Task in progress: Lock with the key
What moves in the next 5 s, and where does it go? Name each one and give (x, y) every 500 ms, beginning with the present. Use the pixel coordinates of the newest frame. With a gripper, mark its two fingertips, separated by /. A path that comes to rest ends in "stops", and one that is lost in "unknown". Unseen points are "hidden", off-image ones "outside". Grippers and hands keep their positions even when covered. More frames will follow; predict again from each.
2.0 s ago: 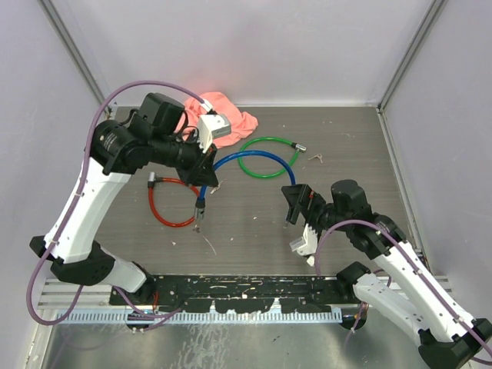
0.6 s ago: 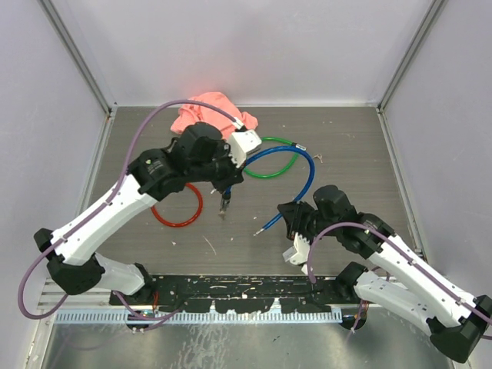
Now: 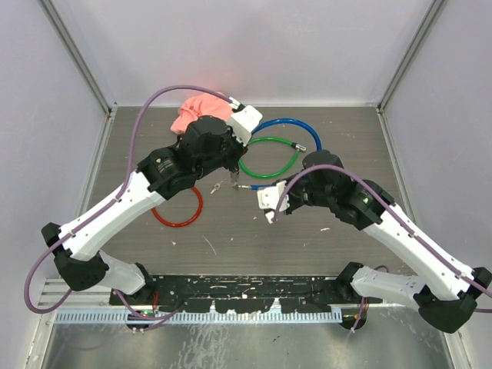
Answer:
blue cable lock: (278, 154) (277, 156) (276, 156) (275, 155) (277, 152) (283, 158) (289, 188) (293, 204) (296, 212) (300, 217) (301, 219)
small silver keys: (234, 183) (237, 185) (235, 186) (237, 187) (240, 181) (241, 174) (254, 204) hidden hidden hidden hidden
robot's left gripper: (244, 146)/(246, 148) (240, 145)/(242, 147) (239, 146)/(242, 148) (240, 146)/(242, 148) (246, 142)/(248, 143) (261, 138)/(263, 139) (273, 177)/(275, 179) (276, 190)/(278, 192) (278, 199)/(280, 200) (279, 204)/(281, 206) (280, 204)/(282, 206)
robot's right gripper: (278, 186)/(277, 182) (281, 189)/(281, 185) (277, 187)/(277, 183) (274, 188)/(274, 184) (268, 183)/(269, 179) (267, 183)/(269, 180) (266, 206)/(268, 203) (269, 222)/(270, 219) (273, 230)/(274, 227) (273, 237)/(274, 231) (269, 235)/(270, 223)

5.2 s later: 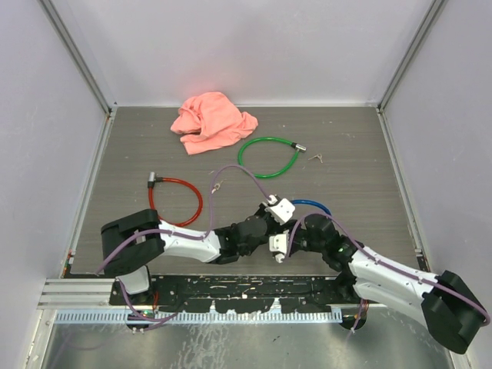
blue cable lock: (301, 219) (301, 221) (302, 221) (303, 222) (303, 223) (303, 225) (304, 226) (306, 228) stops
robot's left gripper: (279, 203)/(281, 205) (281, 204)/(283, 206) (280, 205)/(282, 206) (281, 205)/(283, 207) (282, 207)/(284, 209) (282, 208)/(284, 210) (284, 209)/(286, 211) (286, 212)/(287, 214) (275, 205)/(287, 225) (251, 199)/(259, 224) (265, 213)/(267, 232)
robot's right gripper: (272, 240)/(271, 227) (277, 247)/(275, 233) (291, 239)/(290, 225) (301, 227)/(306, 204) (301, 225)/(308, 200) (314, 216)/(317, 201) (309, 224)/(309, 211) (307, 221)/(307, 218) (314, 223)/(314, 220) stops

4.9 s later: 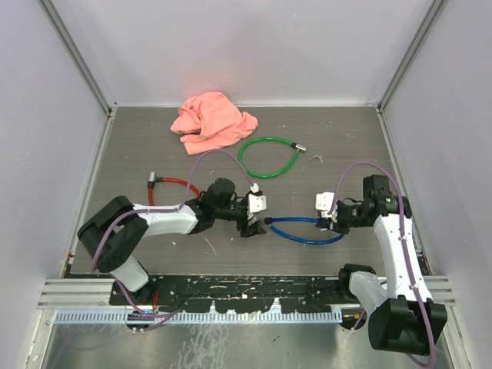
blue cable lock: (305, 230) (306, 230) (305, 230) (303, 230) (306, 231) (309, 230) (307, 232) (306, 232) (302, 228) (296, 226) (297, 225)
robot's left gripper: (265, 211)/(266, 231) (267, 220)/(268, 229) (265, 225)/(265, 231) (262, 219)/(262, 225) (267, 219)/(266, 225) (269, 216)/(268, 228) (255, 203)/(258, 232) (271, 217)/(270, 239) (273, 221)/(273, 228) (265, 216)/(265, 222) (270, 215)/(270, 222)
robot's right gripper: (316, 224)/(317, 221) (318, 226)/(318, 222) (320, 224)/(320, 220) (317, 226)/(318, 215) (310, 230)/(310, 216) (309, 223)/(309, 220) (312, 230)/(312, 227) (313, 231)/(312, 227) (312, 227)/(312, 224) (303, 223)/(303, 219) (300, 225)/(300, 212)

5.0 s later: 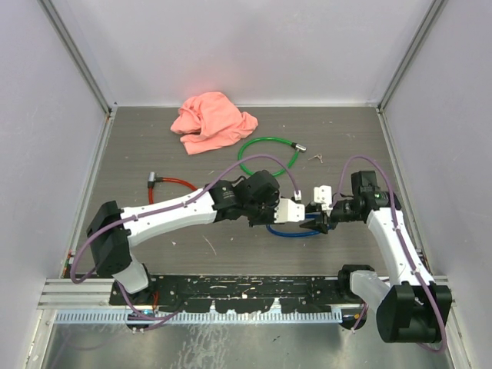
robot's left gripper: (270, 215)/(270, 222) (271, 210)/(271, 229) (248, 203)/(257, 233) (246, 215)/(254, 231) (255, 212)/(260, 229) (262, 213)/(264, 225) (265, 218)/(266, 222) (267, 218)/(267, 220) (265, 223)/(267, 227) (266, 223)/(266, 225) (266, 220)/(266, 221)
robot's right gripper: (300, 225)/(300, 212) (300, 220)/(300, 218) (301, 227)/(300, 224) stops

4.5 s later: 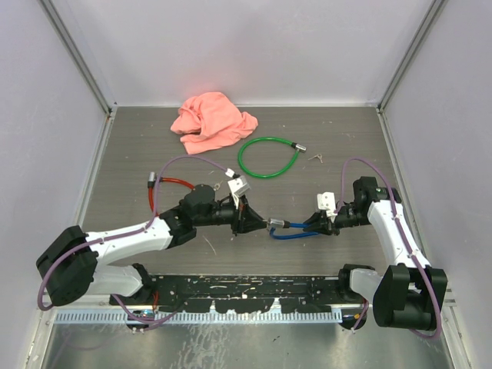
blue cable lock: (299, 228) (298, 228) (298, 229) (299, 228) (299, 228) (299, 228) (299, 228) (298, 227) (299, 226) (305, 218) (334, 190)
small silver keys: (264, 224) (264, 224) (264, 223) (264, 219) (263, 220) (264, 219) (263, 220) (263, 220) (253, 216) (237, 217) (248, 212)
robot's left gripper: (266, 223)/(266, 225) (266, 220)/(266, 221) (260, 223)/(260, 223) (250, 225)/(253, 233) (254, 210)/(260, 225) (266, 210)/(269, 217) (269, 215)/(269, 216) (265, 215)/(266, 215) (252, 214)/(252, 215) (219, 202)/(220, 202) (250, 204)/(251, 204)
robot's right gripper: (303, 228)/(303, 225) (303, 227)/(303, 224) (302, 226)/(302, 223) (304, 226)/(304, 223) (304, 226)/(304, 223) (304, 226)/(304, 223) (304, 226)/(304, 223) (302, 224)/(302, 220) (304, 225)/(304, 222) (304, 222)/(304, 219) (332, 176)/(333, 174)

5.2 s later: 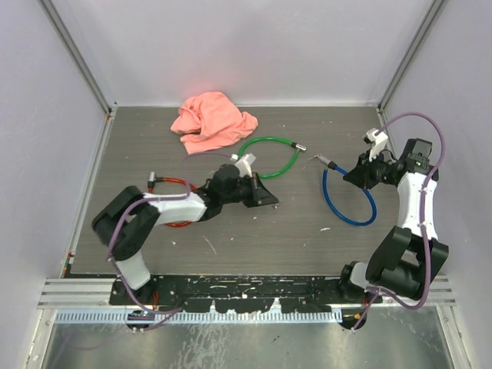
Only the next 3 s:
blue cable lock: (348, 191) (354, 204) (355, 211) stops
small silver keys: (275, 206) (300, 212) (311, 214) stops
robot's left gripper: (276, 200)/(277, 200) (311, 206)/(314, 206) (273, 182)/(295, 191) (173, 137)/(202, 154) (145, 148)/(175, 167) (140, 153)/(170, 173) (141, 155)/(170, 175)
robot's right gripper: (344, 177)/(346, 176) (355, 183)/(357, 183) (362, 186)/(380, 179) (382, 128)/(418, 116) (386, 105)/(429, 98) (390, 102)/(430, 103) (386, 105)/(424, 107)

